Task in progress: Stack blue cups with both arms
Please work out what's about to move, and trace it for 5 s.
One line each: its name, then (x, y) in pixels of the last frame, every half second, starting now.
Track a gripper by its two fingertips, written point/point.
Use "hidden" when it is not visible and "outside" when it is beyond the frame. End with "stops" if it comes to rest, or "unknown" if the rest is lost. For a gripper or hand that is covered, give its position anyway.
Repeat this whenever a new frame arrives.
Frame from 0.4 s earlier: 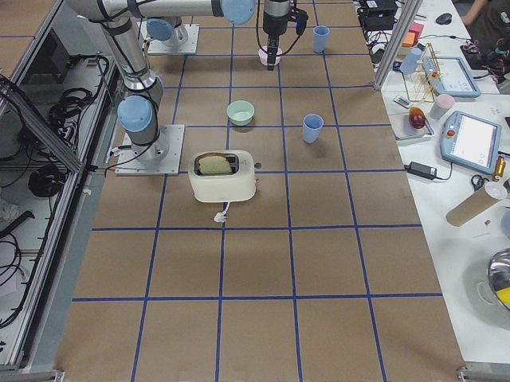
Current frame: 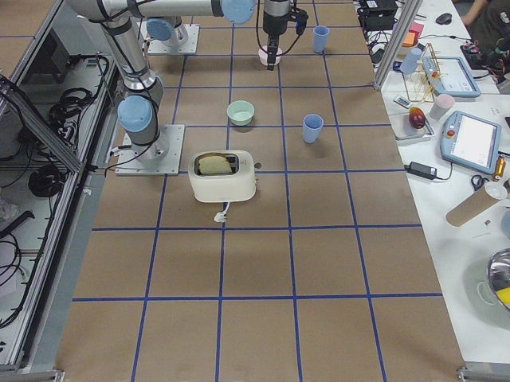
blue cup: (312, 128) (312, 128) (312, 128) (312, 128) (312, 128) (312, 128) (312, 128) (312, 128) (312, 128) (309, 115) (305, 99)
blue cup: (320, 39) (320, 39) (320, 39) (320, 39) (320, 39) (320, 39) (321, 37) (318, 40) (302, 60) (295, 67) (290, 72)
left gripper: (271, 70)/(271, 66) (272, 70)/(272, 66) (273, 70)/(273, 66) (280, 78)/(281, 74) (297, 99)/(301, 94) (315, 120)/(320, 114) (321, 134)/(329, 129) (316, 138)/(324, 134) (314, 135)/(319, 133) (311, 120)/(315, 119) (307, 104)/(311, 102)
right gripper: outside outside outside outside outside outside (322, 36)/(325, 33) (318, 39)/(321, 37) (305, 57)/(307, 55) outside outside

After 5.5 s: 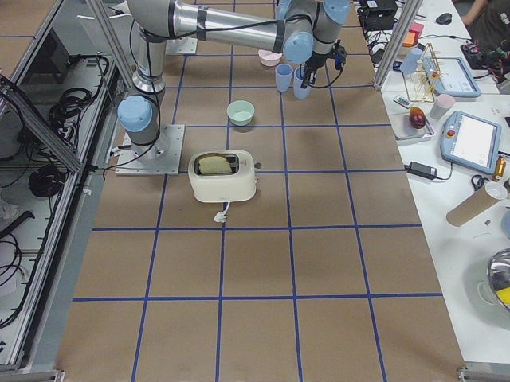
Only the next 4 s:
blue cup: (302, 84) (294, 70) (287, 60) (284, 60) (284, 65) (284, 69) stops
left gripper: (304, 88)/(308, 85) (295, 73)/(298, 71) (288, 62)/(291, 61) (286, 60)/(290, 58) (288, 63)/(293, 59) (290, 65)/(295, 60) (284, 67)/(288, 63) (275, 70)/(278, 65) (267, 72)/(268, 68)

